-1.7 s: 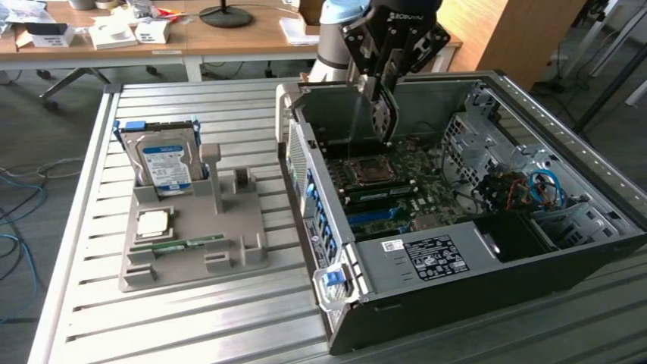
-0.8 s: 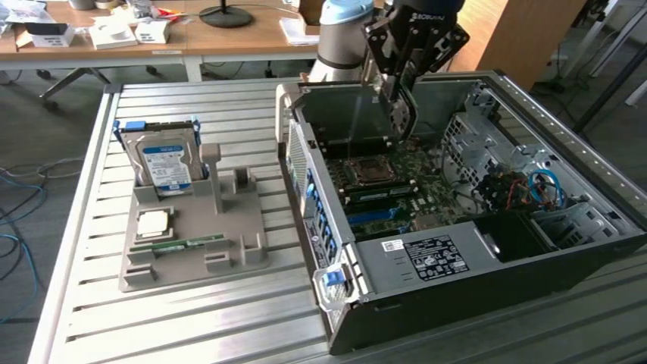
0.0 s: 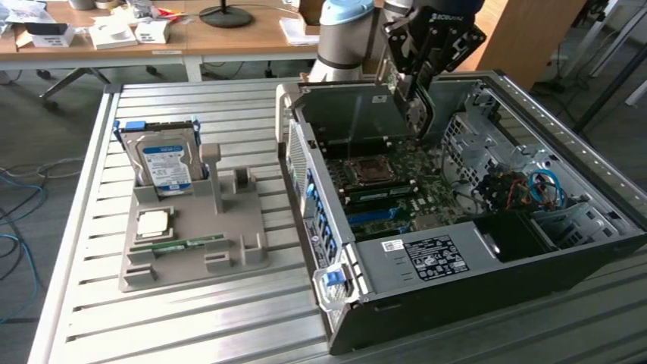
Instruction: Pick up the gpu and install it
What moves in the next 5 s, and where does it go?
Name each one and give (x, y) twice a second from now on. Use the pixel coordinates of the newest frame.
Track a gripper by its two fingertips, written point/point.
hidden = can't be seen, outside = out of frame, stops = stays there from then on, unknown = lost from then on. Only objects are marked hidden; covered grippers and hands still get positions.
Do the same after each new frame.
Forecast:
graphics card: (409, 99) (413, 98) (417, 97) (423, 96) (429, 95) (431, 94) (435, 93) (437, 92) (440, 92) stops
gripper: (416, 93)/(405, 93) (425, 92)/(414, 93) (427, 92)/(416, 92) (430, 91)/(420, 92) (438, 91)/(428, 91) (441, 90)/(431, 91) (444, 90)/(434, 91) (448, 90)/(438, 90) (450, 90)/(440, 90) (451, 89)/(441, 90) (456, 89)/(446, 90)

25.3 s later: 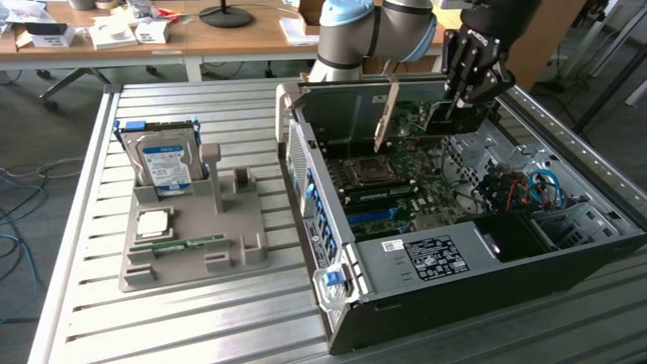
graphics card: (433, 118) (431, 121) (430, 123) (428, 125) (425, 130) (423, 134) (422, 136) (421, 138) (421, 138) (418, 140) (416, 142)
gripper: (447, 107)/(453, 114) (448, 109)/(453, 116) (446, 112)/(451, 119) (444, 116)/(449, 123) (442, 120)/(447, 127) (440, 123)/(445, 130) (439, 126)/(444, 133) (438, 128)/(443, 135) (438, 128)/(443, 135) (435, 129)/(439, 136) (433, 132)/(437, 139)

